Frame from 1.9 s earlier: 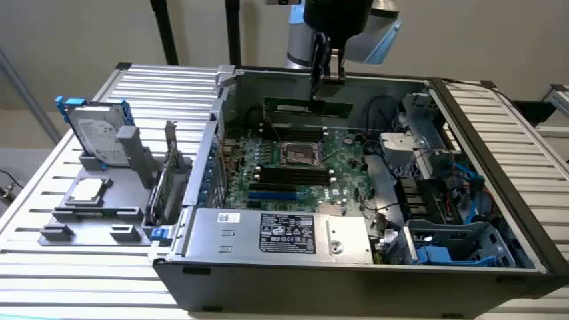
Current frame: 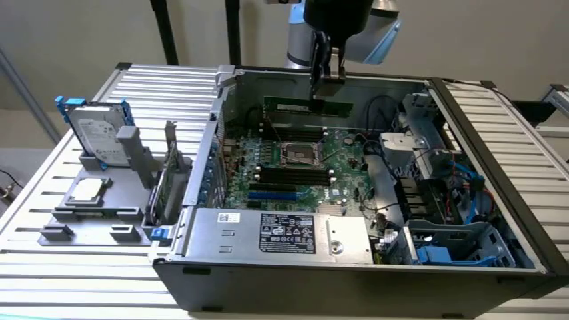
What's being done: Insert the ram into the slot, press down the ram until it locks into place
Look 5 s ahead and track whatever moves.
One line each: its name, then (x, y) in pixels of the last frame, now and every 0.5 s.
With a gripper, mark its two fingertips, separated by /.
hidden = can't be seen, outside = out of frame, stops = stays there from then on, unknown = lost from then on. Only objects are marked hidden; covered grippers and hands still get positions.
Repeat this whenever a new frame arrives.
green RAM stick: (309, 108) (307, 111) (303, 116) (301, 120) (300, 124) (299, 128) (298, 132) (298, 136) (297, 140) (297, 144) (296, 147)
black robot gripper: (317, 108)/(317, 103) (315, 111)/(316, 107) (311, 116)/(312, 111) (309, 120)/(310, 116) (308, 124)/(309, 120) (307, 129)/(308, 124) (306, 133)/(307, 128) (305, 137)/(306, 132) (304, 141)/(305, 137) (304, 145)/(305, 141) (303, 149)/(304, 145)

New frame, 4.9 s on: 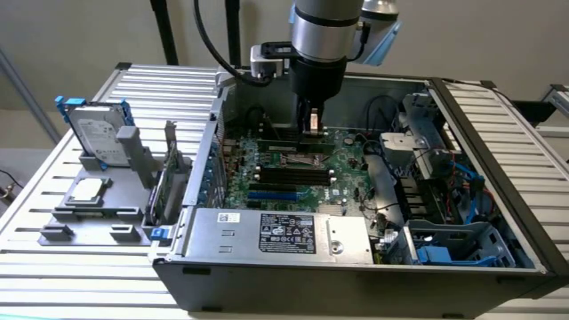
green RAM stick: (296, 147) (295, 150) (295, 154) (294, 158) (295, 162) (296, 165) (296, 167) stops
black robot gripper: (303, 148)/(304, 144) (303, 152)/(303, 148) (302, 156)/(303, 152) (301, 160)/(302, 156) (302, 164)/(303, 159) (303, 167)/(304, 163) (303, 169)/(304, 165) stops

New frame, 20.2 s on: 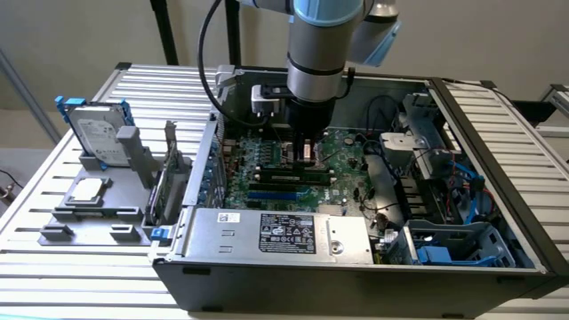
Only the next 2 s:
black robot gripper: (299, 172)/(300, 168) (299, 172)/(300, 167) (299, 165)/(300, 161) (300, 161)/(300, 156) (300, 161)/(300, 156)

